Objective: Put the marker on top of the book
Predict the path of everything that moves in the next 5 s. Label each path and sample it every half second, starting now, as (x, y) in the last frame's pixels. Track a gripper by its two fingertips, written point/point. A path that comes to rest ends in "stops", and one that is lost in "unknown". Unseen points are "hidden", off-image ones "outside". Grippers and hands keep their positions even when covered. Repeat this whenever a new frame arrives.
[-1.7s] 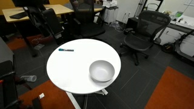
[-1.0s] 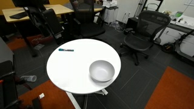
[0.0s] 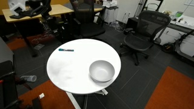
gripper: (57, 35)/(52, 28) (56, 35)/(53, 28) (56, 37)/(54, 30) (55, 38)/(55, 31) (55, 39)/(56, 32) (56, 41)/(59, 34) (55, 43)/(58, 37) (57, 46)/(61, 40) (60, 48)/(63, 43) (63, 50)/(65, 44) (65, 52)/(67, 46)

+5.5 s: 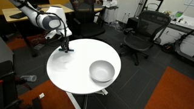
teal marker: (66, 50) (66, 48) (65, 46) (65, 44) (66, 44) (71, 47) (77, 52) (82, 54) (85, 55) (91, 57) (96, 60)
gripper: (67, 52)/(68, 49) (68, 51)/(68, 50) (68, 47)/(68, 46) (67, 44)/(67, 43) (68, 45)/(69, 43) (74, 48)/(74, 46) (80, 54)/(81, 52) (85, 56)/(86, 54) (89, 57)/(89, 55) (94, 59)/(94, 57) (99, 63)/(99, 61)

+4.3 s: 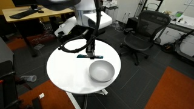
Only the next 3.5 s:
teal marker: (90, 57) (94, 59) (99, 62) (103, 66) (101, 73) stops
gripper: (93, 59)/(93, 56) (97, 62)/(97, 60) (103, 64)/(103, 62) (106, 66)/(106, 64) (107, 69)/(106, 62) (107, 68)/(106, 57) (98, 60)/(98, 50) (83, 53)/(82, 44)

